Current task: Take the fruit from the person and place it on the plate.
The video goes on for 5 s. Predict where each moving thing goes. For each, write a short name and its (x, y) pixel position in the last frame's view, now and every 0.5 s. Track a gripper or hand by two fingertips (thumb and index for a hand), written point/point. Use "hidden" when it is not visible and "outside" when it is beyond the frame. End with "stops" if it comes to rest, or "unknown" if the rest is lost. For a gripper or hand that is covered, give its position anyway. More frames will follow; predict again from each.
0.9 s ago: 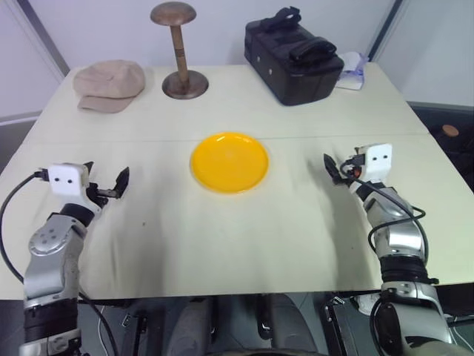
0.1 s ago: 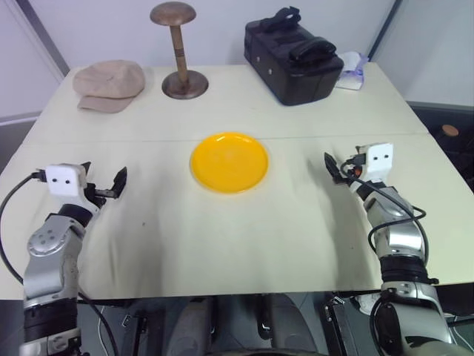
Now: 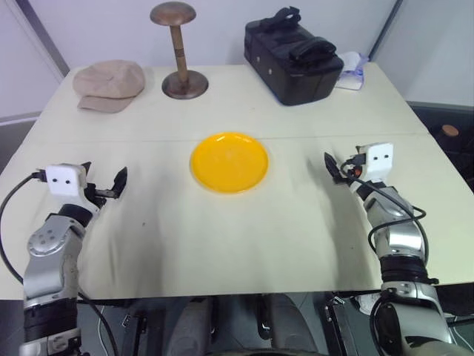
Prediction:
yellow-red peach: hidden hidden (333, 41) (197, 96) (167, 111) (173, 116) (173, 120) (173, 124) (186, 136) (199, 139) (213, 142)
left gripper: (91, 162)/(126, 167) (92, 162)/(127, 167) (92, 160)/(127, 165) (92, 159)/(127, 164) (96, 159)/(130, 166) (150, 119)/(173, 139) (156, 117)/(182, 136) (163, 114)/(190, 132) (174, 121)/(201, 140) (154, 122)/(181, 139) (134, 124)/(162, 137)
right gripper: (325, 153)/(356, 146) (325, 153)/(356, 147) (325, 153)/(356, 147) (321, 154)/(351, 147) (290, 156)/(309, 136) (279, 157)/(298, 136) (280, 156)/(300, 136) (281, 155)/(302, 136) (283, 154)/(305, 136) (287, 150)/(311, 133) (291, 145)/(317, 130)
person's hand: outside outside (341, 16)/(306, 42) (187, 74)/(189, 87) (155, 90)/(164, 100) (160, 96)/(169, 106) (191, 97)/(200, 107) (223, 98)/(230, 109) (302, 99)/(308, 110) outside outside

